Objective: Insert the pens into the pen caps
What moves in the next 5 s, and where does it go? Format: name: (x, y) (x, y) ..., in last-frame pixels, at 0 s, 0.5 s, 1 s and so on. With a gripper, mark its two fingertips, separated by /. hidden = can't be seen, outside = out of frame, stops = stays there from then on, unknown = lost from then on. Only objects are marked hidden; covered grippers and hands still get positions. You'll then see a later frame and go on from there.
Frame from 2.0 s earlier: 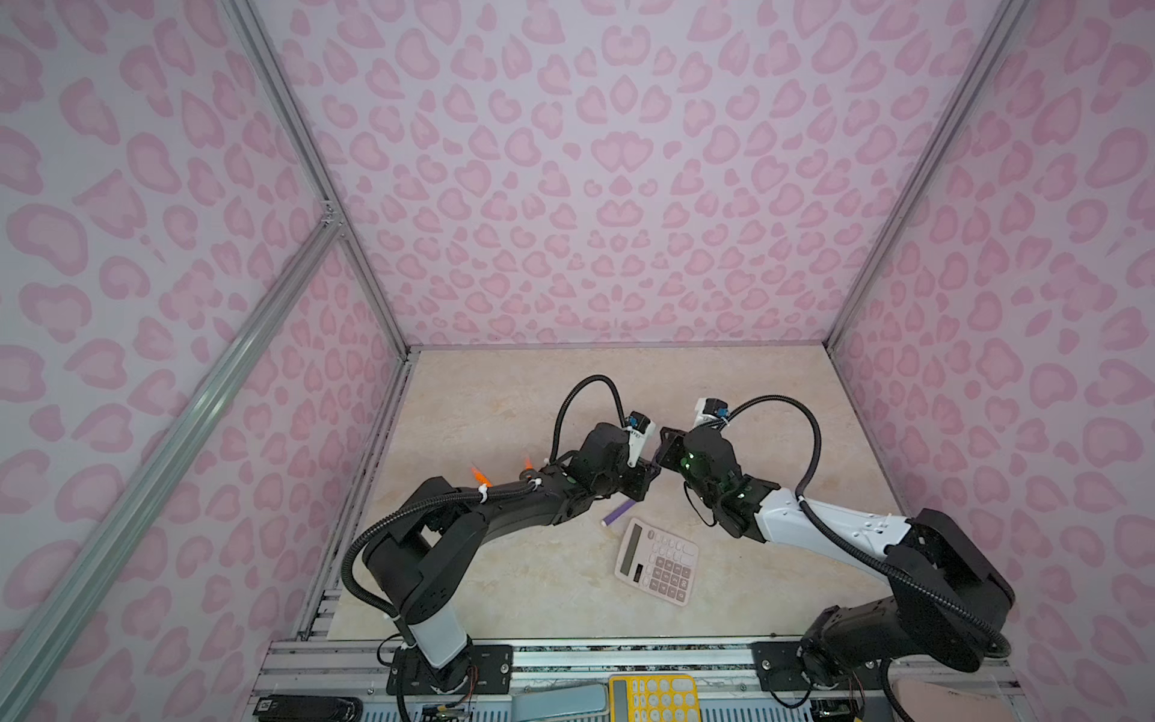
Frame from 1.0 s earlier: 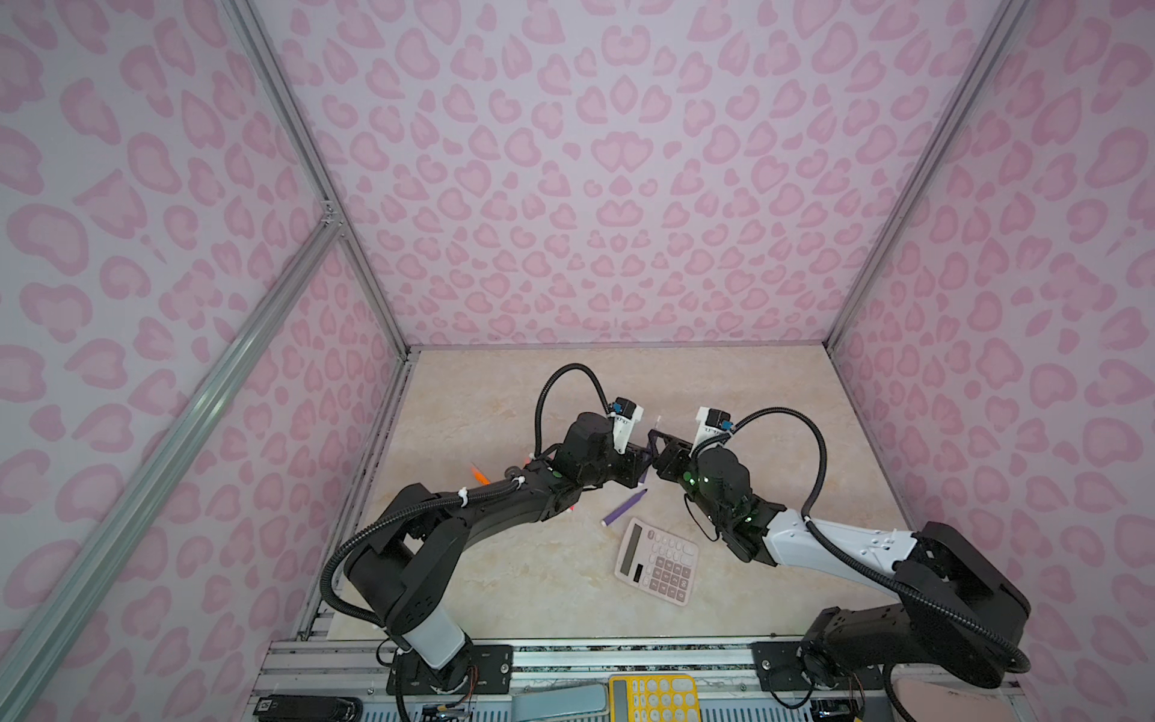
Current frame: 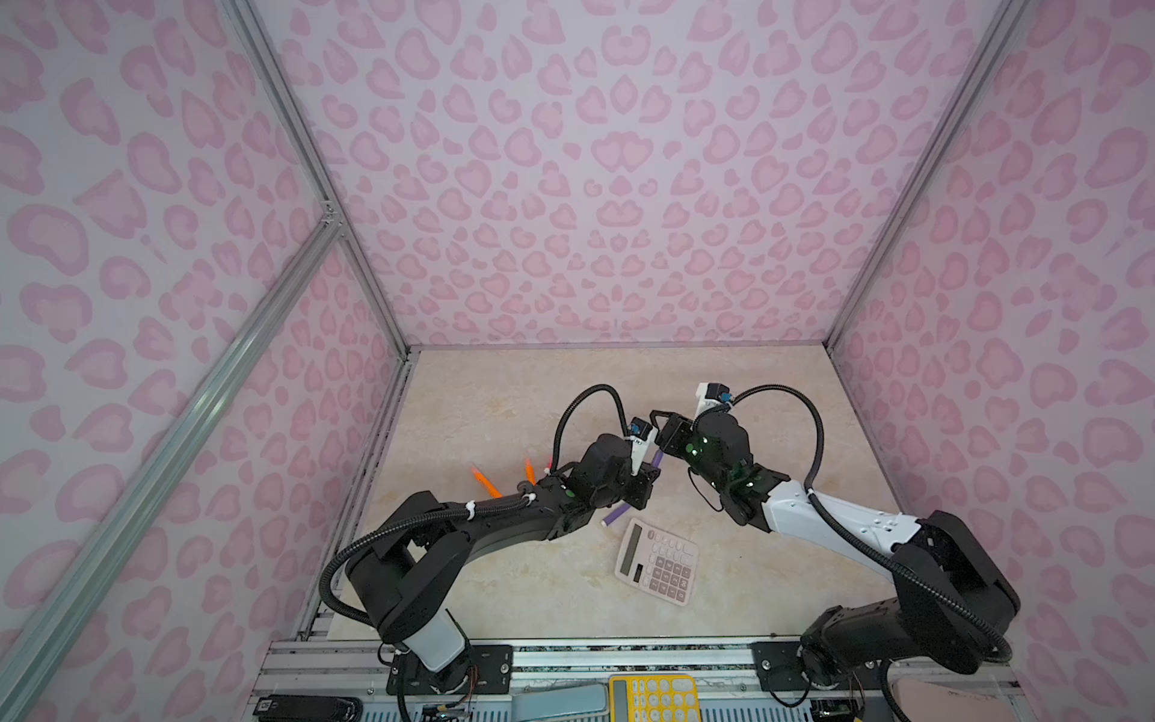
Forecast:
purple pen: (652, 467) (650, 466) (645, 466) (637, 467) (628, 464) (625, 462) (630, 468) (612, 487) (605, 487) hidden hidden
clear pen cap: (659, 449) (657, 448) (652, 449) (644, 451) (636, 447) (632, 447) (643, 449) hidden hidden hidden hidden
robot's left gripper: (654, 469)/(659, 472) (653, 466)/(658, 469) (650, 465)/(655, 468) (642, 465)/(647, 467) (630, 457)/(635, 460) (623, 460)/(628, 462) (630, 460)/(636, 463) (614, 481)/(620, 483) (602, 485)/(614, 488) (605, 484)/(623, 492) (616, 501)/(630, 512)
robot's right gripper: (652, 413)/(668, 420) (650, 418)/(658, 421) (651, 422)/(655, 423) (642, 423)/(646, 425) (635, 419)/(638, 420) (627, 423)/(631, 424) (640, 424)/(652, 429) (670, 424)/(692, 434) (676, 425)/(698, 436) stops

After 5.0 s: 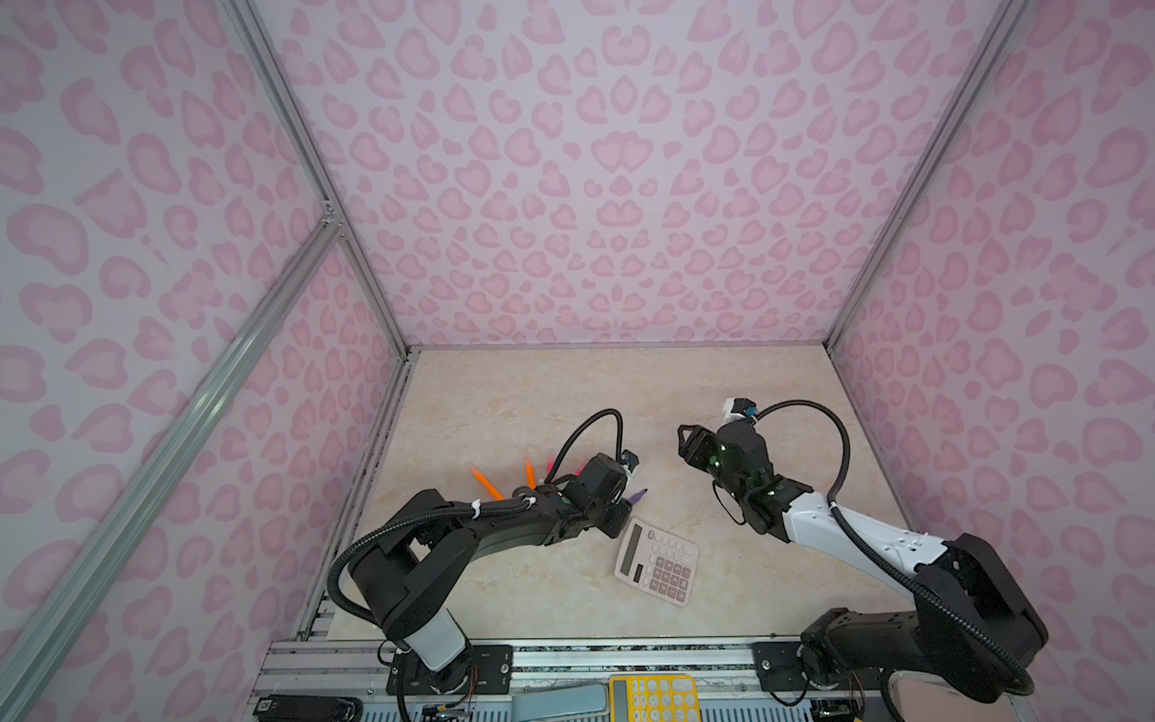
purple pen: (624, 507) (624, 507) hidden (643, 460) stops
robot's left gripper: (616, 501)/(630, 512) (618, 503)/(630, 512) (625, 503)/(629, 506) (630, 473)/(634, 476) (641, 459)/(645, 461) (651, 461)/(655, 464) (646, 460)/(658, 467) (647, 460)/(659, 467) (647, 469)/(662, 482) (649, 461)/(662, 472) (652, 455)/(655, 457)
robot's right gripper: (681, 428)/(702, 438) (682, 427)/(703, 438) (682, 427)/(704, 438) (667, 438)/(688, 448) (643, 440)/(660, 448) (648, 437)/(651, 439) stops

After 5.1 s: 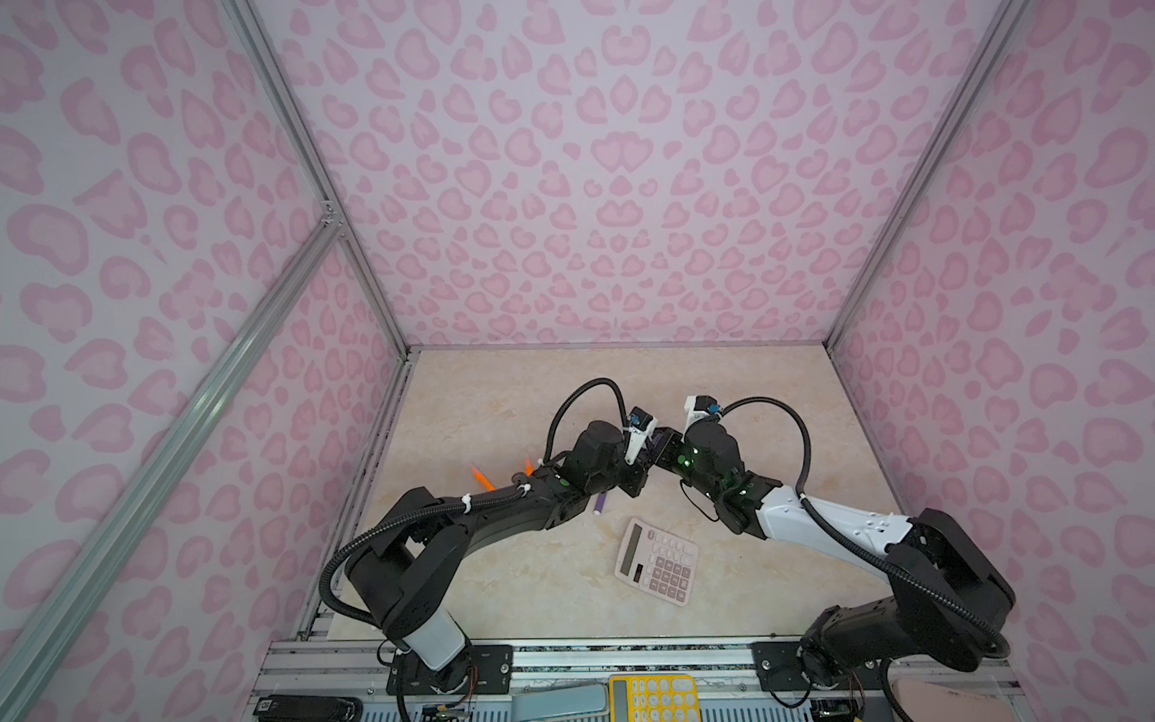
purple pen: (644, 457) (612, 451) (607, 453) (608, 453) (610, 453) (610, 453) (611, 453) (637, 469) (658, 477) stops
robot's left gripper: (650, 453)/(655, 457) (613, 455)/(618, 457) (607, 458)/(613, 460) (610, 458)/(616, 460) (611, 459)/(617, 461) (611, 459)/(617, 461) (612, 459)/(618, 461) (638, 474)/(644, 477) (664, 482)/(669, 486) stops
robot's right gripper: (642, 431)/(652, 435) (679, 429)/(698, 438) (678, 456)/(692, 461) (671, 453)/(687, 457) (675, 450)/(686, 453) (675, 455)/(686, 457) (676, 455)/(683, 456) (691, 446)/(696, 447) (682, 434)/(686, 436) (669, 435)/(673, 437) (669, 436)/(673, 437)

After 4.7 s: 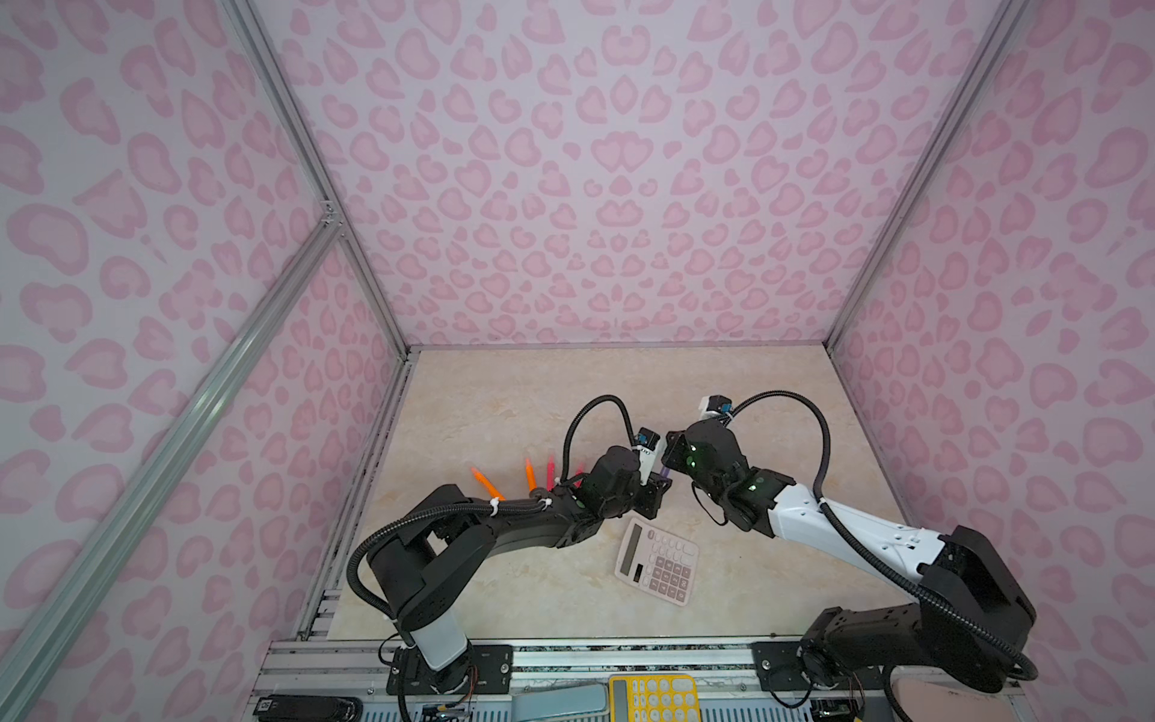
robot's right gripper: (669, 436)/(673, 437) (670, 435)/(674, 437) (668, 435)/(672, 437) (668, 435)/(672, 436) (661, 427)/(678, 434) (661, 422)/(676, 429) (662, 430)/(664, 431) (660, 432)/(663, 433) (656, 434)/(660, 435) (682, 430)/(704, 442) (770, 424)/(806, 442)

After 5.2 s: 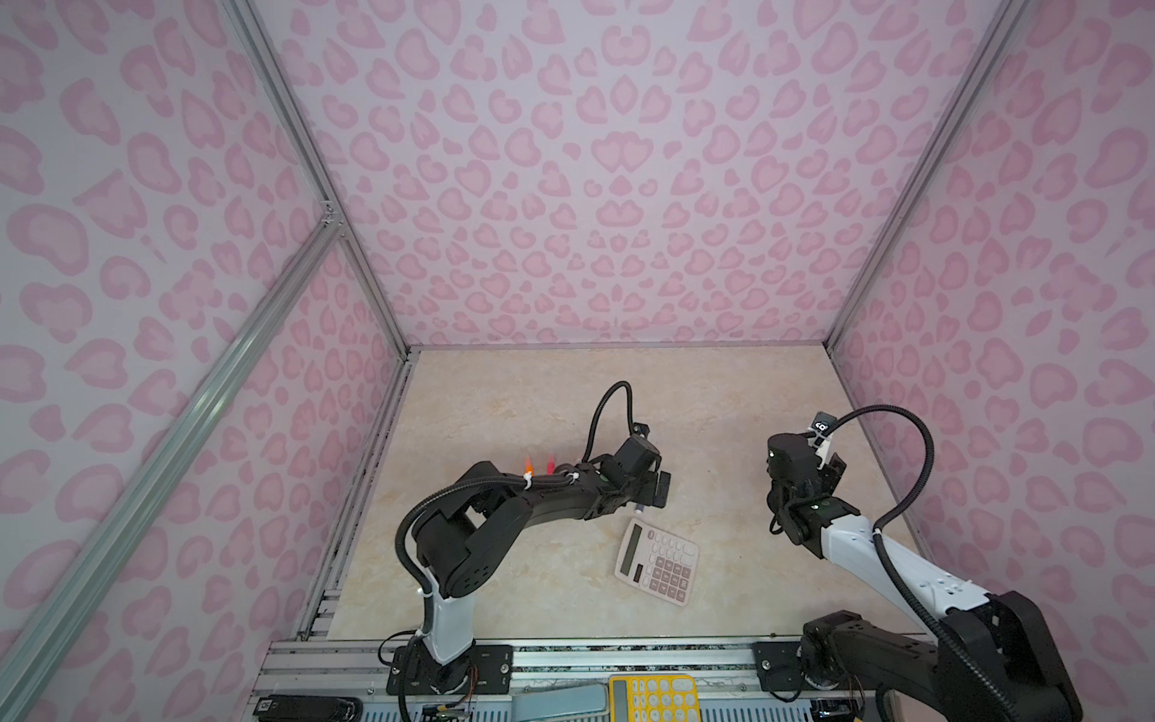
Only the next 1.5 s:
robot's left gripper: (625, 471)/(666, 482) (472, 432)/(523, 426) (427, 463)/(472, 451) (435, 449)/(479, 440)

